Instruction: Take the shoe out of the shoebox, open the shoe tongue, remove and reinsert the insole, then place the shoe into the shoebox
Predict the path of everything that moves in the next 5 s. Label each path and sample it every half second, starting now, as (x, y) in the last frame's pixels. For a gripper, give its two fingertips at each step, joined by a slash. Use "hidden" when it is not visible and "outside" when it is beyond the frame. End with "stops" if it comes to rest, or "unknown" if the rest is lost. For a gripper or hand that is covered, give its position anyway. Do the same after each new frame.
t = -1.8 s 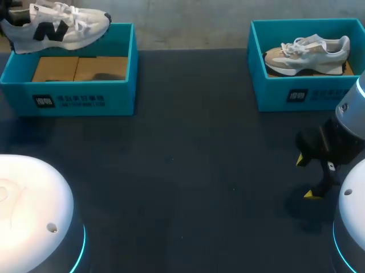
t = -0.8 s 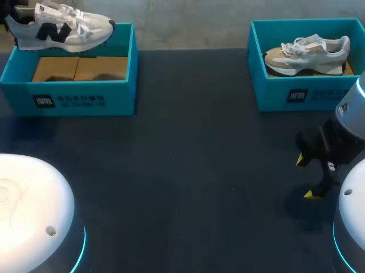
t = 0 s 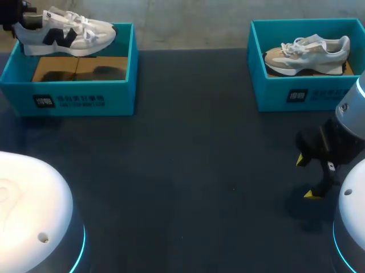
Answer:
white sneaker with black logo: (66, 34) (68, 39) (66, 43) (64, 50) (64, 52) (67, 60) (71, 66) (74, 72) (76, 76) (78, 79) (78, 81)
robot's left gripper: (19, 35)/(14, 35) (22, 41)/(17, 41) (22, 44)/(16, 44) (18, 53)/(12, 53) (16, 53)/(11, 53) (22, 63)/(16, 62) (24, 71)/(19, 71) (28, 76)/(23, 76) (33, 80)/(27, 79) (35, 84)/(29, 84) (35, 87)/(30, 86)

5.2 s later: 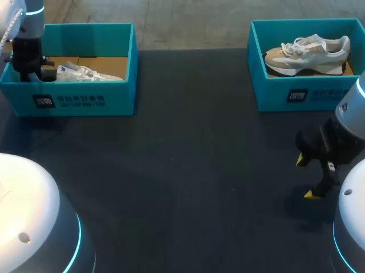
robot's left gripper: (35, 88)/(30, 87) (35, 89)/(29, 89) (36, 88)/(29, 87) (42, 83)/(24, 83) (42, 68)/(15, 70) (29, 56)/outside (12, 52)/outside (9, 55)/outside stops
robot's right gripper: (308, 196)/(301, 167) (308, 196)/(301, 167) (308, 196)/(301, 167) (308, 196)/(301, 167) (308, 196)/(301, 167) (308, 196)/(301, 167) (308, 196)/(301, 167) (311, 191)/(305, 163) (323, 140)/(328, 118) (325, 120)/(332, 100) (329, 114)/(338, 94)

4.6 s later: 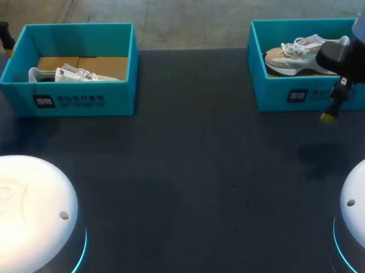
robot's right gripper: (325, 120)/(332, 100) (333, 107)/(343, 85) (347, 74)/outside (348, 60)/outside (347, 61)/outside (347, 46)/outside (343, 42)/outside (337, 35)/outside (336, 33)/(364, 24) (332, 39)/(360, 30) (332, 41)/(359, 34)

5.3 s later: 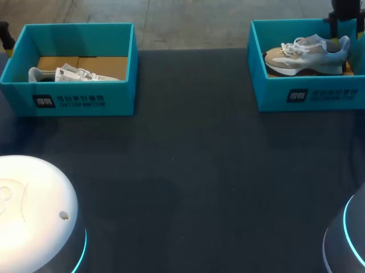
beige and white sneaker: (307, 56) (307, 56) (307, 56) (307, 56) (307, 56) (307, 56) (307, 56) (306, 56) (307, 51) (312, 37) (317, 25)
robot's right gripper: (339, 43)/(357, 39) (337, 47)/(358, 42) (333, 52)/(355, 48) (335, 54)/(354, 52) (332, 57)/(355, 54) (331, 59)/(353, 57) (331, 61)/(350, 60) (340, 61)/(345, 60) (342, 53)/(347, 53) (351, 38)/(357, 37) (359, 26)/(364, 25)

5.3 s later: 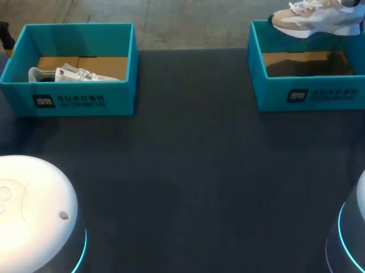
beige and white sneaker: (318, 16) (310, 10) (298, 9) (282, 19) (260, 36) (235, 61) (234, 65) (231, 74) (221, 105) (201, 142) (191, 165)
robot's right gripper: (362, 17)/outside (355, 11)/(361, 10) (345, 10)/(351, 9) (333, 22)/(340, 21) (315, 40)/(323, 40) (292, 66)/(299, 66) (289, 71)/(296, 71) (290, 73)/(297, 73) (281, 110)/(288, 111) (258, 144)/(265, 144) (246, 165)/(252, 166)

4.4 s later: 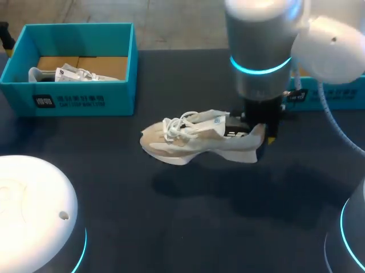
beige and white sneaker: (202, 138) (193, 160) (185, 179) (180, 191) (177, 197) (177, 194) (179, 187) (180, 182) stops
robot's right gripper: (261, 140)/(268, 140) (249, 162)/(255, 162) (242, 177)/(248, 178) (236, 187)/(243, 186) (233, 193)/(239, 192) (232, 189)/(238, 189) (232, 182)/(238, 182) (233, 184)/(239, 184) (233, 183)/(239, 183) (232, 184)/(238, 184) (230, 184)/(238, 184)

